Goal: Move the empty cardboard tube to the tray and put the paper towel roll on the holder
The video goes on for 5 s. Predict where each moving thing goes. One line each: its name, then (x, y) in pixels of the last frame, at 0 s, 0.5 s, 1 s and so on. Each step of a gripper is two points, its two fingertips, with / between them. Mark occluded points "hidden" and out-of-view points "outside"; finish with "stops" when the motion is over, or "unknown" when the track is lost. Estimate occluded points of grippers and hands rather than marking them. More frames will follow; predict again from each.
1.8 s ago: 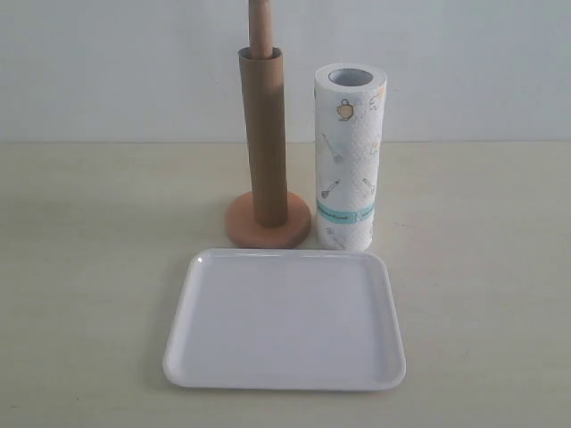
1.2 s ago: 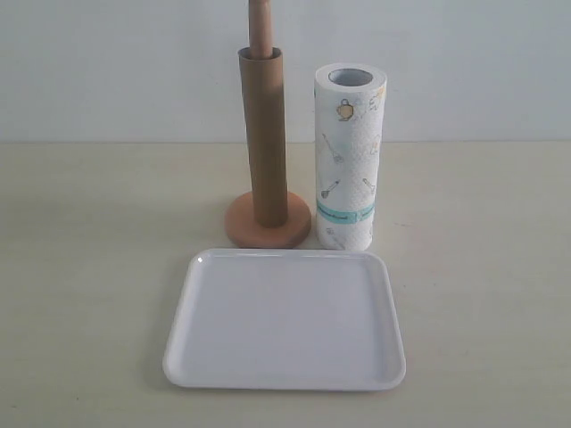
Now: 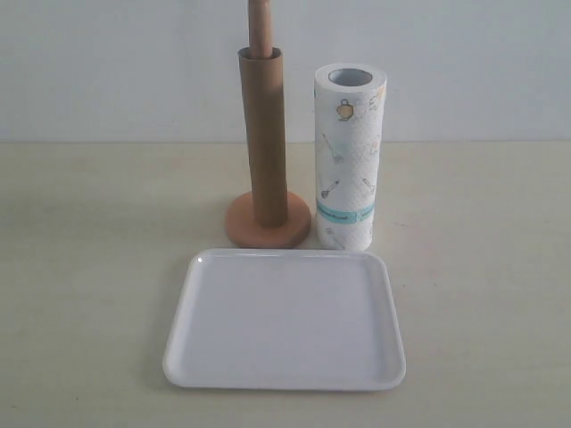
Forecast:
brown cardboard tube: (265, 137) (265, 137) (265, 137) (265, 137) (265, 137) (267, 135) (264, 101) (253, 26) (222, 5) (203, 45) (252, 196)
robot's left gripper: outside outside (70, 107)/(73, 108) (156, 124)/(163, 128) (220, 108)/(256, 125) (253, 119)/(289, 134) (258, 104)/(285, 114) outside outside outside (250, 177)/(288, 201)

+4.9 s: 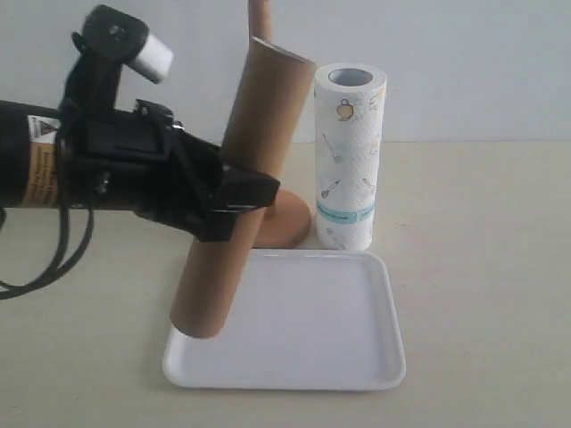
brown cardboard tube: (242, 189) (291, 223) (284, 243) (276, 285) (272, 295) (276, 309) (277, 325) (277, 321) stops
robot's left gripper: (230, 160)/(269, 187) (281, 196)/(314, 241) (222, 227)/(234, 285) (296, 274)/(300, 320) (289, 290)/(292, 334) (290, 285)/(301, 338) (323, 201)/(332, 222) (333, 205)/(335, 209) (339, 180)/(341, 183) (217, 5)/(221, 8) outside

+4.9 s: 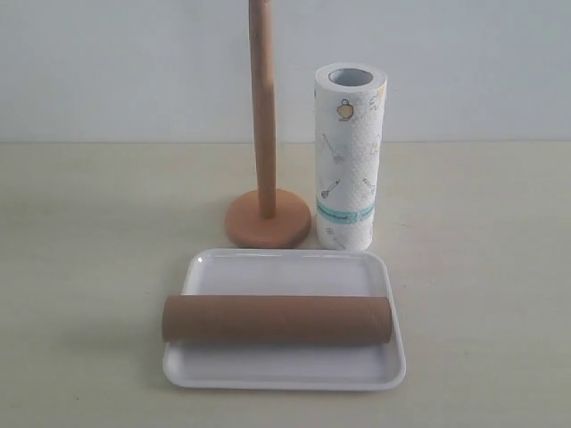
robot's right gripper: outside outside outside outside outside outside outside outside outside (471, 163)/(471, 163) (381, 185)/(426, 158)

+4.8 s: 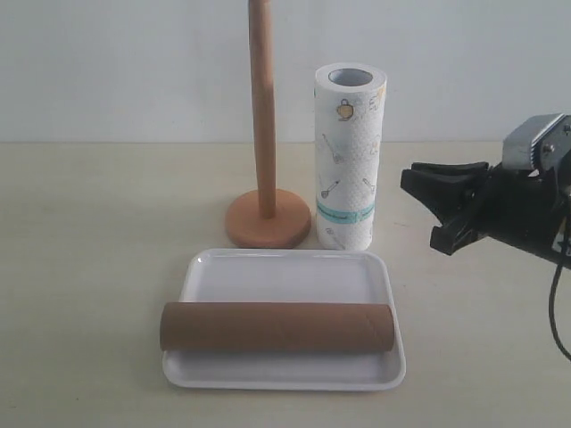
white printed paper towel roll: (348, 157) (348, 157) (348, 157) (348, 157) (349, 157) (349, 157) hidden hidden hidden (267, 4) (260, 27)
robot's right gripper: (404, 176)/(411, 171) (377, 184)/(428, 151) (332, 152)/(391, 119) (315, 151)/(353, 130) (317, 148)/(356, 128) (322, 129)/(363, 110) outside outside outside outside outside

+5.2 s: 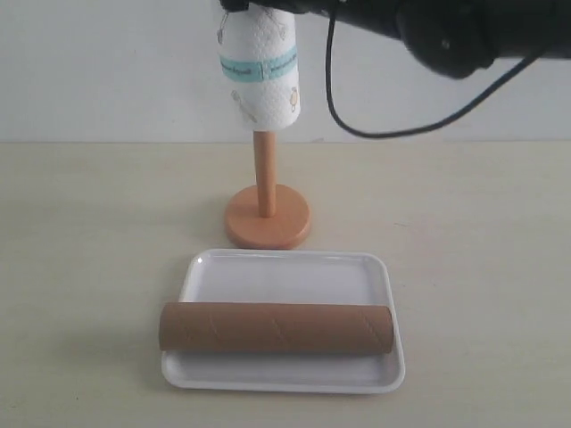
white printed paper towel roll: (258, 36) (270, 95) (278, 134) (276, 137) (268, 136) stops
robot's right gripper: outside (242, 60)/(302, 53) (245, 118)/(299, 109) (239, 120)/(308, 110) (229, 125)/(300, 106) (428, 172)/(433, 171) (445, 161)/(448, 161) (494, 162)/(497, 161) outside outside outside

